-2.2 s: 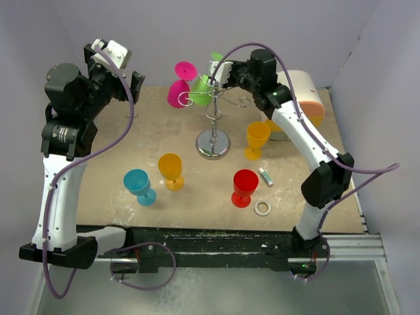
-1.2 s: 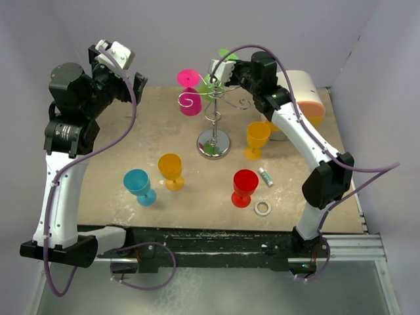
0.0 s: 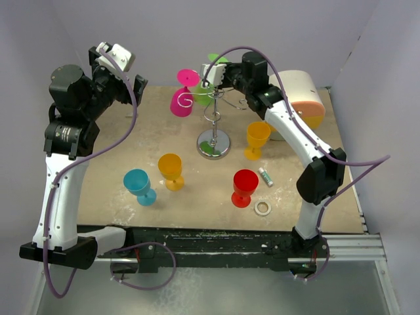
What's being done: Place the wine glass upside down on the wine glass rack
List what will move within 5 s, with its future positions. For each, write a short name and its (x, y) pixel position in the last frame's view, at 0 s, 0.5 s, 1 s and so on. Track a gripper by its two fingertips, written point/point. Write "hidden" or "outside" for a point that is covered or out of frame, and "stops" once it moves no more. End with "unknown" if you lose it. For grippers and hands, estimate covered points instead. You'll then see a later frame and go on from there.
green wine glass: (206, 85) (207, 86) (208, 86) (217, 86) stops
blue wine glass: (139, 186) (139, 186) (139, 186) (139, 186) (139, 186) (139, 186) (139, 186) (139, 186) (139, 187) (133, 176) (135, 132)
robot's left gripper: (120, 63)/(147, 80) (121, 64)/(147, 81) (119, 64)/(146, 81) (119, 65)/(146, 83) (117, 69)/(145, 86) (133, 117)/(152, 136) (133, 162)/(144, 181) (132, 172)/(139, 182) (132, 175)/(133, 177) (127, 168)/(127, 168) (114, 120)/(114, 120)
robot's right gripper: (222, 65)/(222, 64) (221, 67)/(221, 66) (220, 70)/(221, 68) (220, 73)/(221, 70) (225, 74)/(228, 61) (247, 78)/(263, 54) (270, 98)/(290, 75) (267, 102)/(285, 81) (266, 105)/(284, 84) (267, 105)/(284, 84) (271, 103)/(289, 83)

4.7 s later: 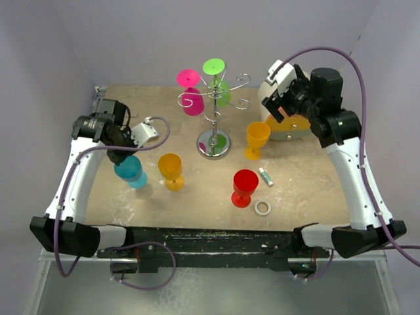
blue wine glass: (131, 171) (137, 116) (161, 79) (179, 74) (184, 75) (185, 76) (187, 77) (202, 66) (234, 50) (280, 39) (274, 56)
robot's left gripper: (124, 161)/(124, 161) (112, 105)/(112, 105) (140, 74)/(140, 74) (159, 71)/(159, 71) (161, 73)/(161, 73) (161, 75)/(161, 75) (161, 76)/(162, 77) (153, 72)/(164, 82) (141, 70)/(162, 87) (135, 71)/(159, 89) (134, 72)/(158, 90)
robot's right gripper: (268, 104)/(286, 84) (270, 103)/(289, 83) (252, 90)/(263, 76) (217, 83)/(225, 72) (213, 74)/(219, 68) (212, 72)/(216, 69) (214, 70)/(214, 70) (227, 59)/(227, 59) (266, 40)/(267, 40) (314, 32)/(315, 32) (299, 49)/(299, 49)

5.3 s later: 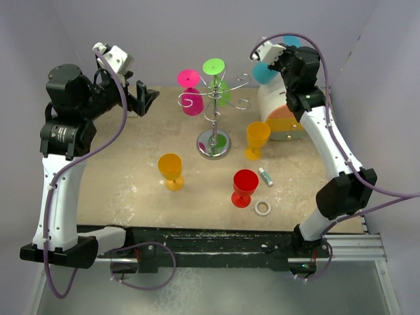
blue wine glass: (272, 64) (258, 70) (252, 76) (246, 82) (240, 88) (235, 93) (235, 97) (235, 99) (237, 100) (240, 100) (242, 98)
robot's right gripper: (291, 46)/(291, 46) (271, 49)/(271, 49) (261, 51)/(261, 51) (253, 60)/(253, 60) (244, 63)/(244, 63) (239, 67)/(239, 67) (238, 70)/(238, 70) (238, 72)/(238, 72) (239, 74)/(239, 74) (244, 74)/(244, 74) (247, 71)/(247, 71)

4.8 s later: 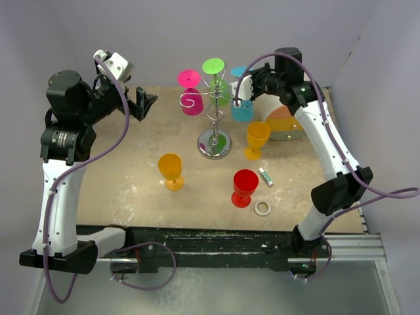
robot's left gripper: (132, 76)/(157, 95) (132, 76)/(157, 95) (132, 76)/(157, 95) (133, 77)/(157, 96) (133, 77)/(157, 97) (133, 77)/(157, 97) (133, 77)/(157, 97) (134, 78)/(157, 98) (134, 81)/(157, 100) (133, 85)/(157, 104) (148, 114)/(163, 134)
robot's right gripper: (246, 73)/(246, 73) (247, 71)/(247, 71) (251, 70)/(251, 70) (253, 66)/(253, 66) (248, 70)/(248, 69) (244, 73)/(244, 73) (243, 75)/(243, 72) (242, 75)/(242, 70) (240, 79)/(240, 73) (239, 82)/(239, 75) (246, 89)/(249, 71)

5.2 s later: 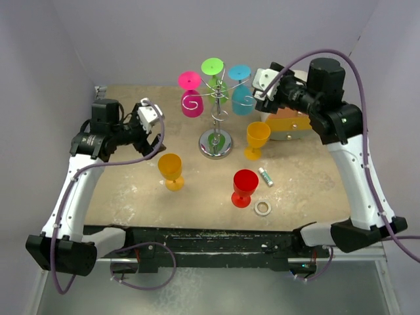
orange wine glass: (171, 171) (171, 171) (171, 171) (167, 171) (163, 162) (170, 151) (180, 104) (180, 84) (181, 79) (183, 75) (184, 78)
robot's left gripper: (154, 127)/(166, 147) (168, 145)/(174, 162) (168, 152)/(170, 158) (167, 158)/(167, 158) (160, 146)/(160, 146) (159, 135)/(159, 135) (162, 85)/(162, 85) (159, 68)/(159, 68) (160, 64)/(160, 64) (163, 62)/(163, 62) (165, 64)/(165, 64)
robot's right gripper: (254, 95)/(262, 73) (261, 117)/(274, 91) (261, 120)/(273, 95) (261, 118)/(275, 92) (259, 122)/(272, 93) (258, 116)/(268, 87) (247, 96)/(254, 79) (222, 92)/(228, 84) (211, 84)/(215, 78) (213, 81)/(215, 79) (215, 79)/(216, 78)

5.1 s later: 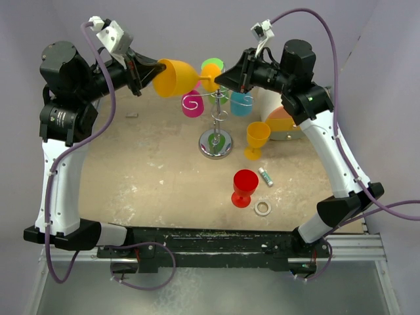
orange wine glass: (184, 78) (185, 78) (187, 84) (195, 83) (198, 104) (196, 125) (199, 124) (199, 116) (195, 115) (191, 118) (188, 121)
robot's left gripper: (165, 64)/(165, 64) (166, 64)/(166, 64) (167, 68)/(169, 71) (143, 65)/(162, 87) (109, 54)/(142, 74) (105, 56)/(138, 74) (105, 57)/(138, 74) stops
robot's right gripper: (215, 78)/(216, 78) (215, 78)/(216, 78) (215, 78)/(215, 78) (226, 70)/(226, 70) (224, 80)/(224, 80) (206, 97)/(206, 97) (206, 99)/(206, 98) (206, 91)/(206, 91) (203, 90)/(203, 90) (197, 95)/(197, 95) (192, 98)/(192, 98)

